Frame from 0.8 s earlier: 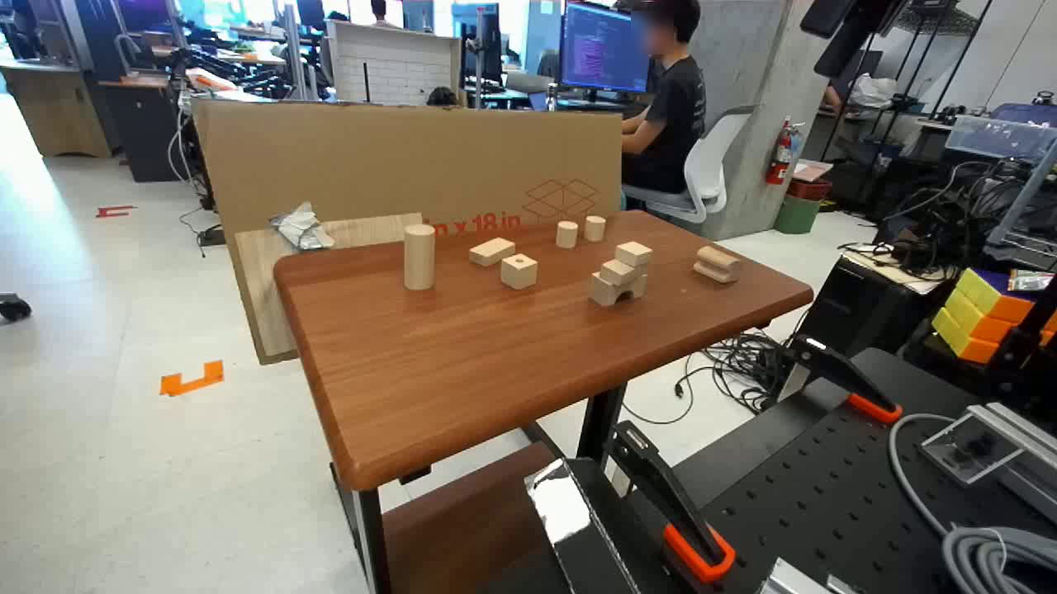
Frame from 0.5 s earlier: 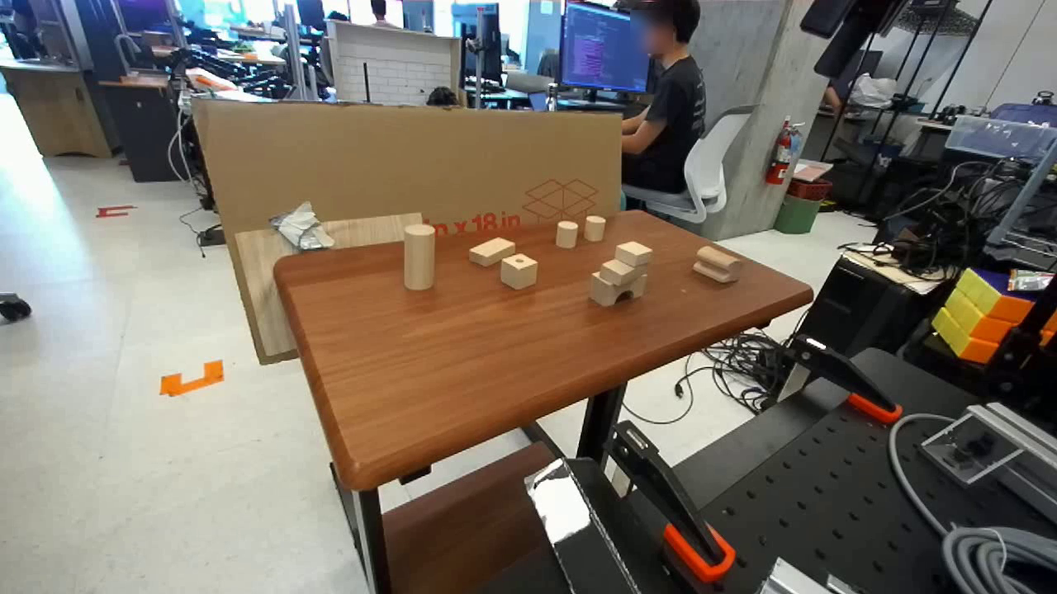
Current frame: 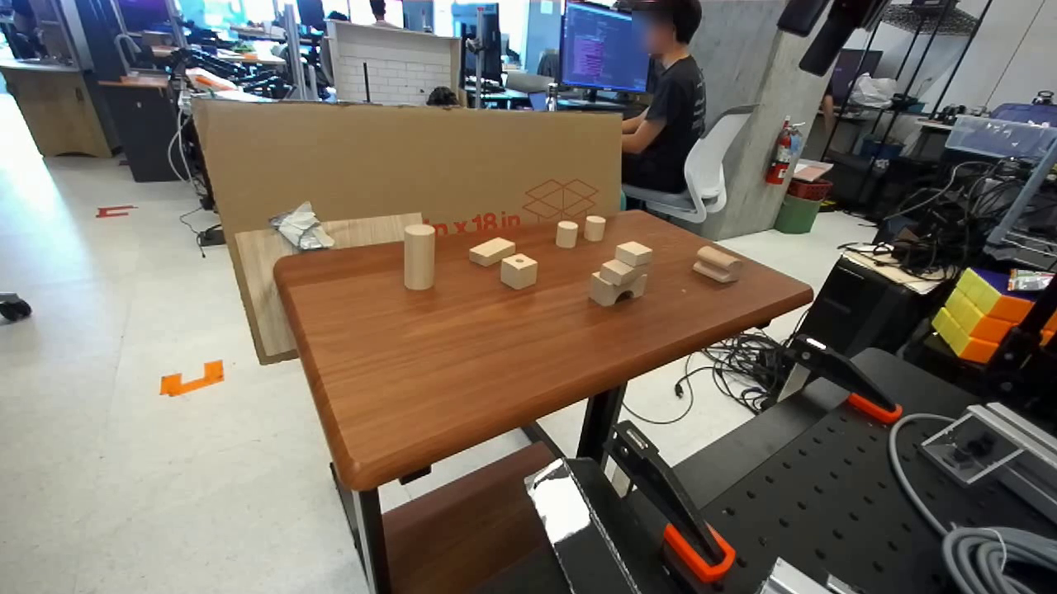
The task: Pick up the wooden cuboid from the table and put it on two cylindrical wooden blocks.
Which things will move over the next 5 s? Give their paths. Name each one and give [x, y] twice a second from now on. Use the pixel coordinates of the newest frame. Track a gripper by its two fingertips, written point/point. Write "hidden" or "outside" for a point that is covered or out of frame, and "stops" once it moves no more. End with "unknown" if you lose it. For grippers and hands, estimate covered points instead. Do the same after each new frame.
gripper: [814, 70]/[797, 34] [717, 73]/[673, 53] [638, 103]/[589, 95] [583, 151]/[532, 157] [552, 184]/[499, 196] [537, 201]/[482, 213] [531, 220]/[477, 235] [527, 232]/[476, 250] [519, 239]/[470, 259] [517, 248]/[481, 265] [515, 227]/[482, 243]

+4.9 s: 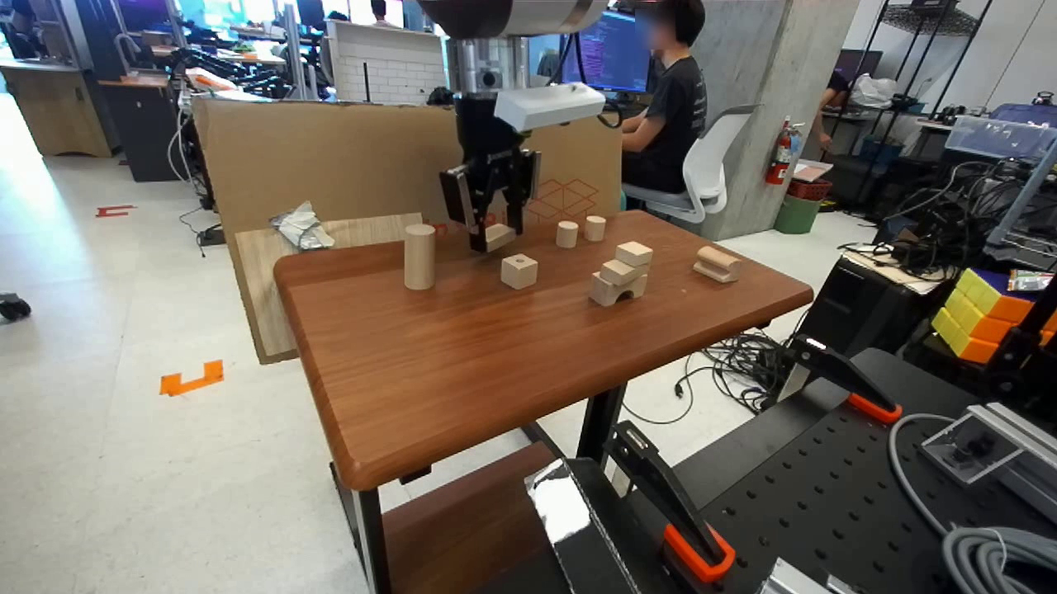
flat wooden cuboid: [492, 238] [531, 203] [570, 168] [585, 186] [585, 203] [583, 207] [589, 205] [592, 210] [590, 215] stops
gripper: [513, 235]/[481, 251] [545, 165]/[514, 176] [590, 163]/[560, 173] [605, 189]/[575, 199] [607, 208]/[577, 218] [600, 212]/[565, 218] [612, 207]/[576, 213] [613, 213]/[578, 219] [612, 217]/[577, 223] [607, 216]/[572, 222] [613, 209]/[563, 217]

